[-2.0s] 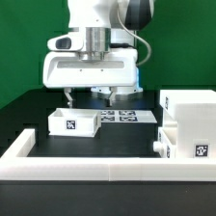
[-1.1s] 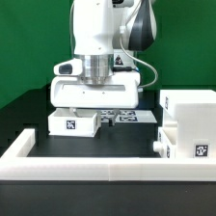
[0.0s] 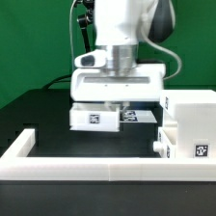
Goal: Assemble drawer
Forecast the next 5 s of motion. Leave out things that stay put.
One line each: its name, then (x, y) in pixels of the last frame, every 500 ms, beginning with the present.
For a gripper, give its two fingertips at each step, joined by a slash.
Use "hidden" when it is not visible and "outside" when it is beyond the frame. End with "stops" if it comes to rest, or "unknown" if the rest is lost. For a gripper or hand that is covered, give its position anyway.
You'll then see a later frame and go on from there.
small white drawer with knob: (96, 117) (113, 113) (109, 120) (116, 123) (124, 121) (133, 118) (138, 121) (143, 123) (147, 125) (149, 125) (148, 126)
gripper: (112, 121)/(114, 121) (133, 117)/(135, 117) (121, 118)/(122, 118) (117, 117)/(117, 117) (117, 117)/(117, 116) (125, 116)/(125, 115) (135, 119)/(135, 119) (137, 121)/(137, 121) (143, 120)/(143, 120) (145, 120)/(145, 120) (143, 120)/(143, 120)

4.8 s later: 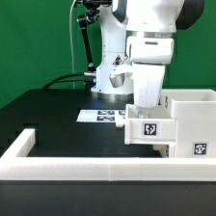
gripper: (143, 120)/(143, 120) (139, 124)/(139, 123) (136, 125)/(136, 124) (142, 124)/(141, 123) (142, 124)/(142, 123) (142, 124)/(142, 123) (149, 122)/(149, 121) (148, 121)/(148, 120) (147, 115)/(146, 108) (121, 93)/(120, 85) (106, 98)/(106, 89)

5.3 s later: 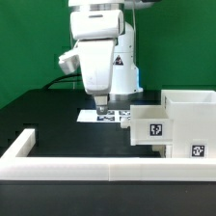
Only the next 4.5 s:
small white drawer with knob: (153, 125) (153, 125) (153, 125) (153, 125) (158, 124) (163, 124) (167, 125) (173, 125) (180, 125) (187, 124)
gripper: (102, 112)/(103, 102) (92, 119)/(97, 108) (115, 121)/(114, 110) (117, 124)/(117, 112) (132, 128)/(131, 116) (133, 130)/(132, 118) (146, 129)/(139, 118) (146, 130)/(138, 117) (166, 128)/(158, 115) (141, 126)/(135, 113)

